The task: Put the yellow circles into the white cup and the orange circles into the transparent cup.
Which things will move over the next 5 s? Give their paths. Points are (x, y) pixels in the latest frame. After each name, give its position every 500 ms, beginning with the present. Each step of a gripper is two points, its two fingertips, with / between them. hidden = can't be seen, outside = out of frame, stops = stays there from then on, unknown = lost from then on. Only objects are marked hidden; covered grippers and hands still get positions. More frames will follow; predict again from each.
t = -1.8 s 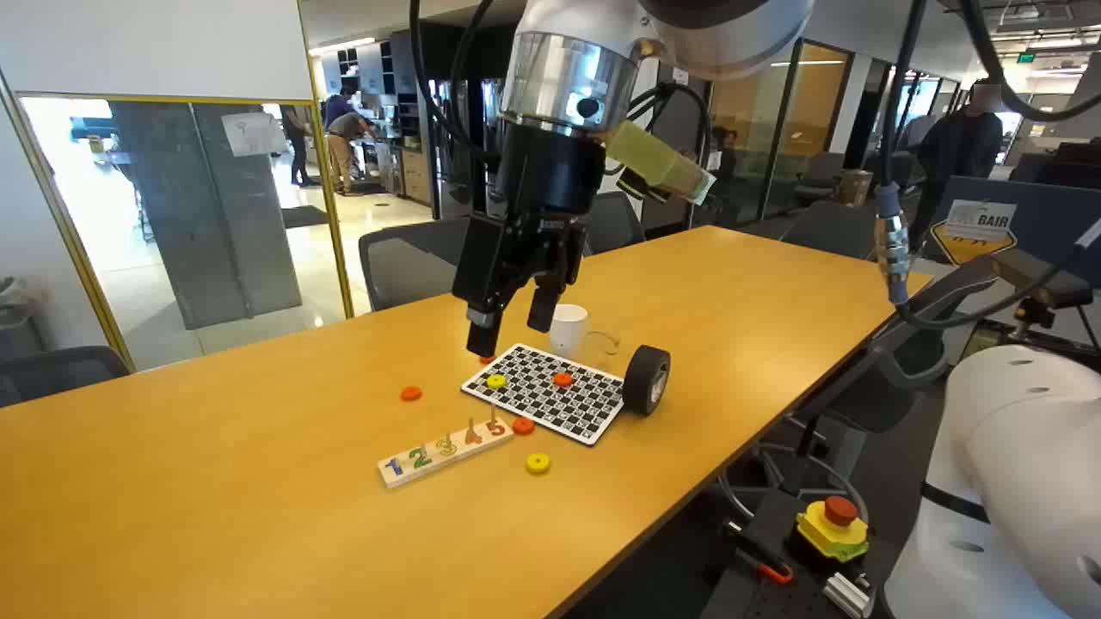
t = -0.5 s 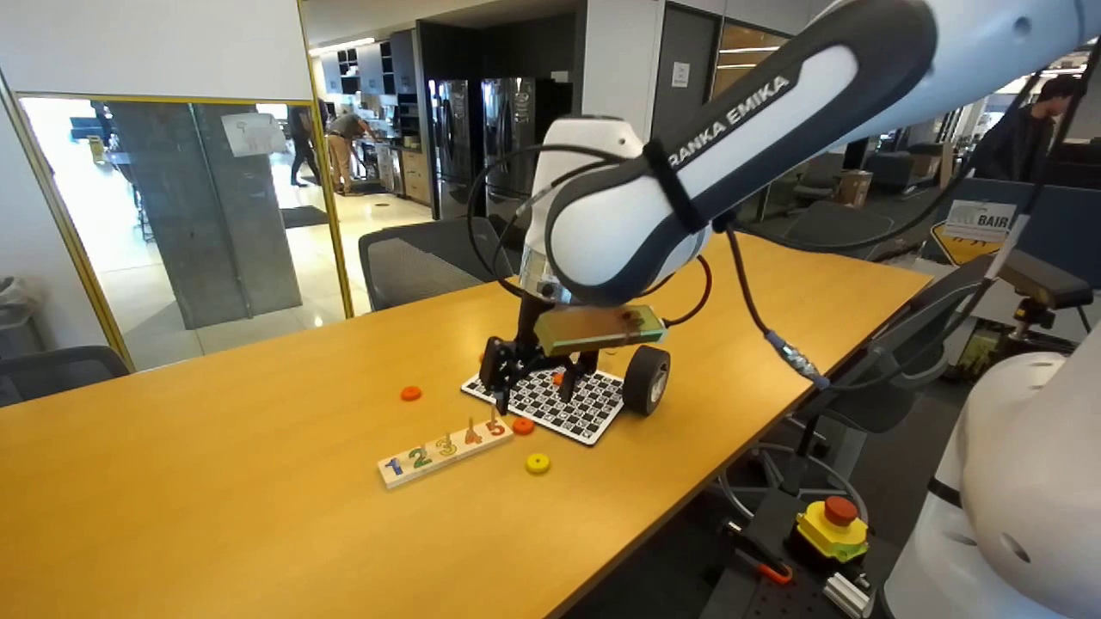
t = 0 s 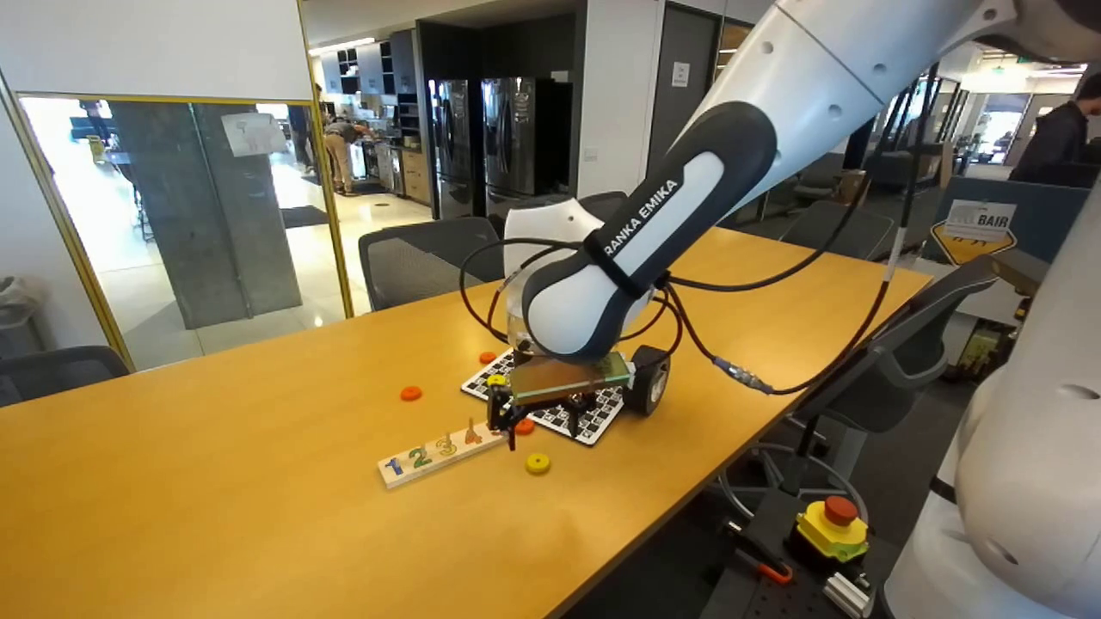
yellow ring: (538, 463) (538, 463) (538, 463) (538, 463) (538, 463) (538, 463) (540, 458) (531, 405) (535, 339) (555, 313) (565, 309)
gripper: (569, 433)/(513, 445) (563, 444)/(509, 453) (556, 456)/(502, 461) (563, 456)/(510, 463) (566, 455)/(514, 462) (563, 459)/(516, 466) (552, 461)/(529, 465) (542, 412)/(519, 412) (540, 335)/(520, 329) (569, 317)/(554, 309) (575, 314)/(561, 307)

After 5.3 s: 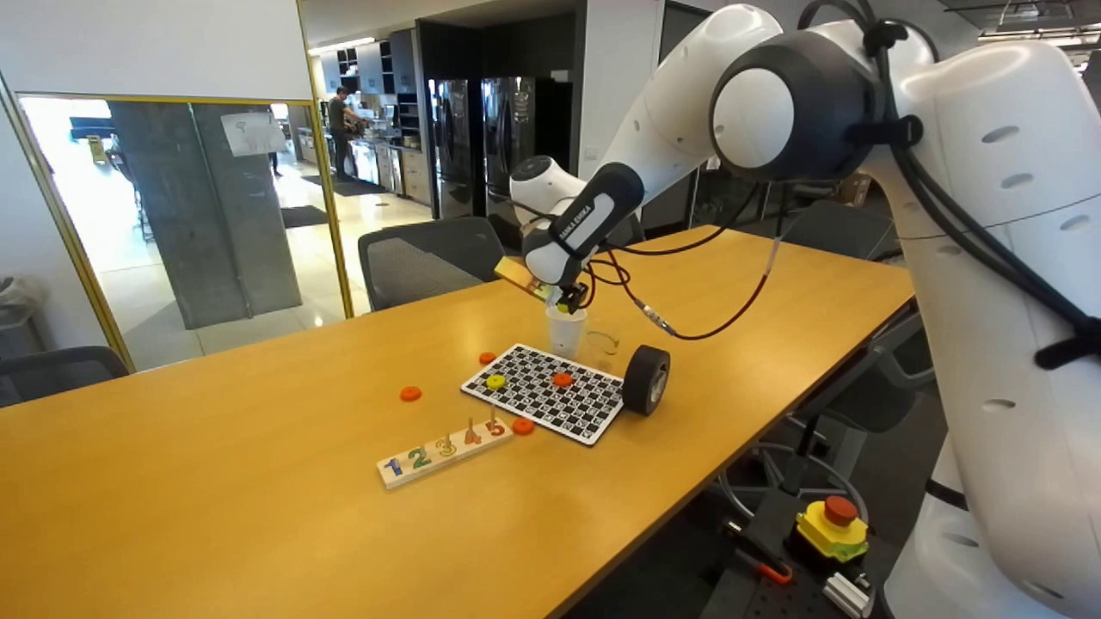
gripper: (573, 311)/(560, 303) (577, 313)/(552, 300) (560, 321)/(528, 305) (560, 343)/(522, 328) (572, 367)/(534, 353) (581, 381)/(543, 367) (578, 383)/(542, 369) (580, 382)/(545, 368) (577, 383)/(542, 369) (569, 382)/(550, 375) (570, 378)/(554, 372)

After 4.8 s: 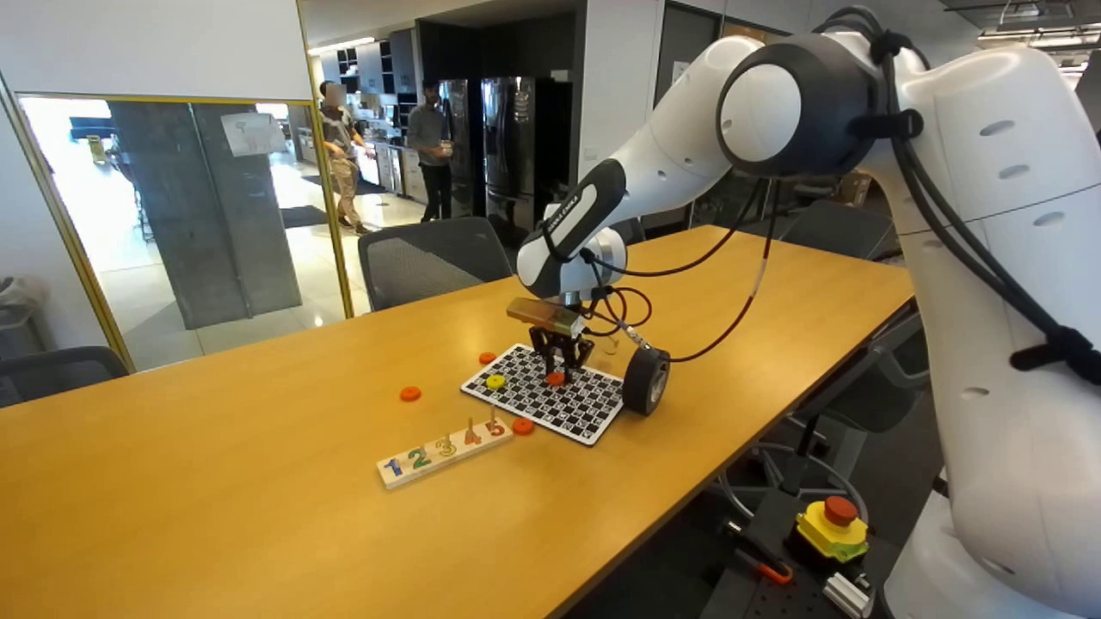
orange ring: (557, 378) (563, 361) (571, 342) (589, 321) (602, 313) (605, 316) (603, 341) (599, 360) stops
gripper: (568, 382)/(552, 376) (575, 366)/(559, 359) (583, 345)/(566, 338) (600, 325)/(583, 316) (611, 318)/(596, 308) (614, 322)/(600, 312) (623, 323)/(595, 305) (610, 319)/(576, 296) (558, 369)/(516, 345) (556, 408)/(512, 388) (553, 430)/(509, 412)

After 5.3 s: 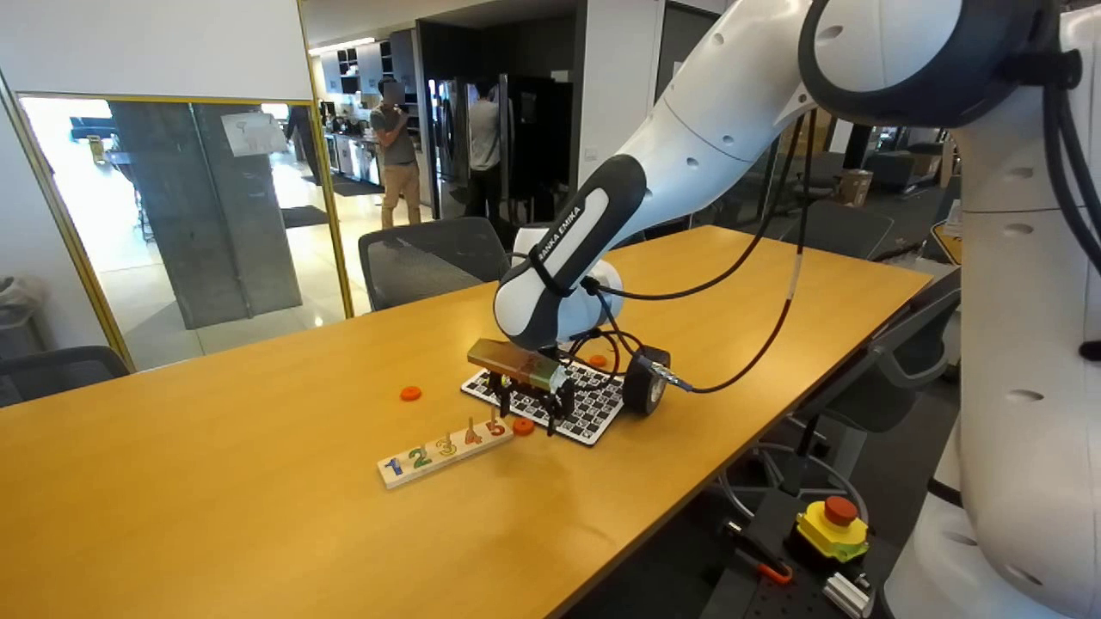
orange ring: (523, 425) (523, 425) (523, 425) (525, 426) (525, 410) (553, 361) (588, 323) (604, 309) (606, 309) (606, 342) (606, 358)
gripper: (550, 433)/(506, 417) (548, 433)/(506, 418) (551, 435)/(510, 419) (537, 433)/(516, 425) (535, 421)/(517, 414) (562, 366)/(545, 357) (596, 331)/(580, 321) (612, 316)/(597, 306) (613, 316)/(599, 306) (618, 322)/(591, 302) (606, 321)/(572, 298)

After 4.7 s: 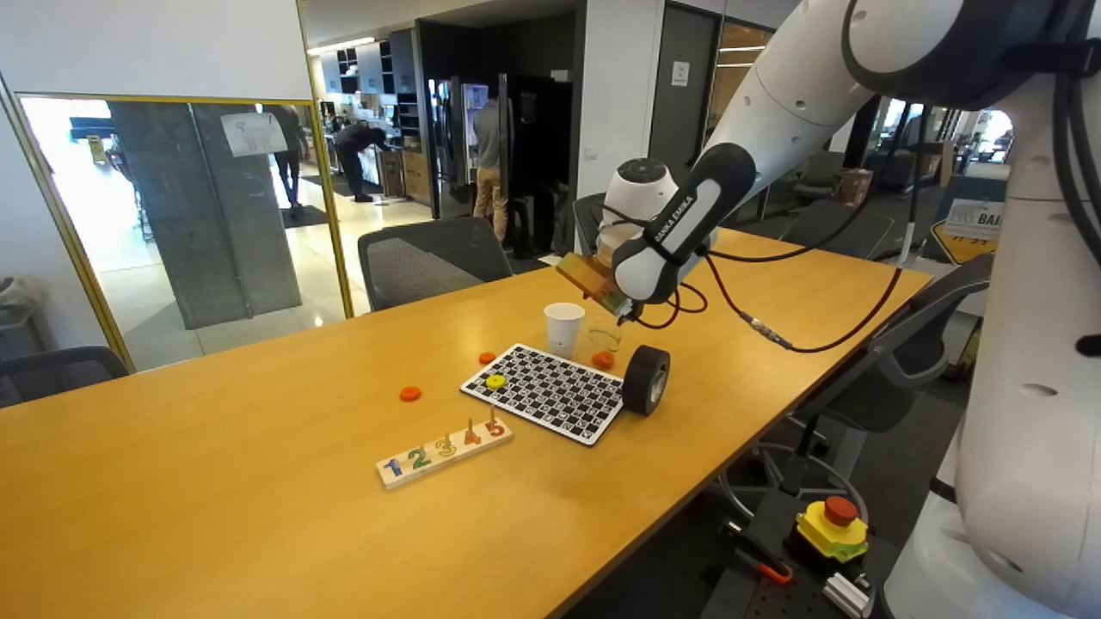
yellow ring: (495, 382) (495, 382) (495, 382) (495, 382) (495, 382) (495, 382) (495, 382) (495, 382) (494, 382) (506, 360) (523, 331)
gripper: (619, 323)/(588, 299) (577, 332)/(541, 308) (518, 360)/(475, 343) (519, 353)/(480, 342) (516, 370)/(479, 361) (516, 378)/(480, 369) (513, 381)/(476, 373) (512, 383)/(476, 375) (502, 386)/(485, 382) (512, 364)/(497, 359) (537, 327)/(524, 320)

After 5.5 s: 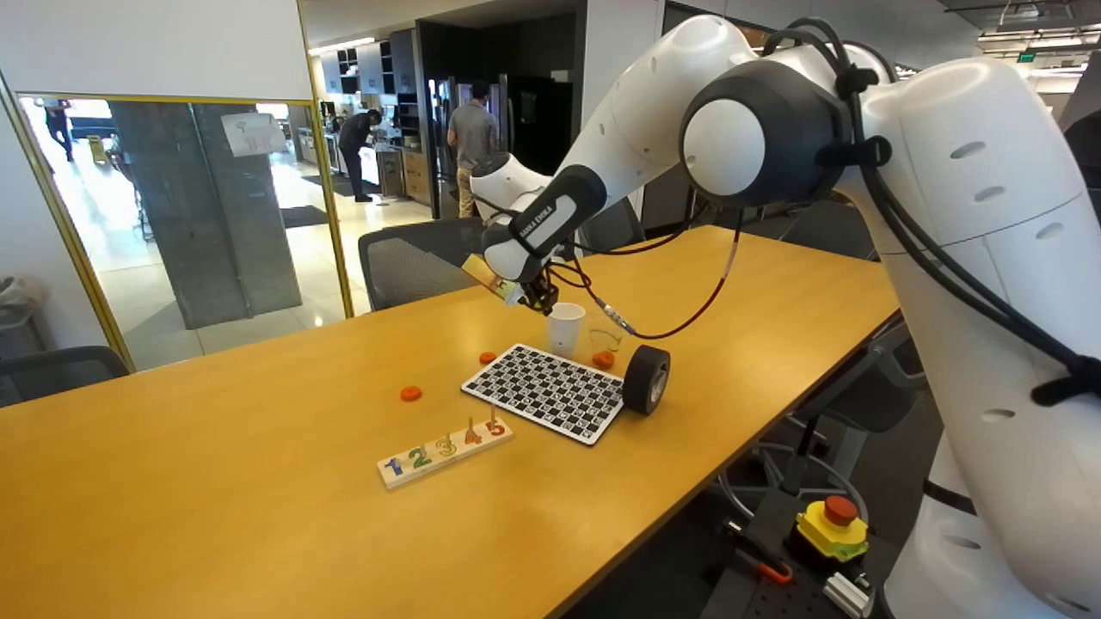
yellow ring: (538, 304) (554, 305) (561, 308) hidden hidden hidden hidden hidden hidden hidden hidden
gripper: (548, 312)/(536, 304) (559, 308)/(548, 299) (568, 311)/(554, 301) (564, 318)/(539, 299) (517, 322)/(490, 301) (490, 334)/(476, 311) (474, 341)/(476, 318) (476, 349)/(490, 328) (479, 360)/(498, 340) (479, 364)/(498, 345) (484, 367)/(503, 348)

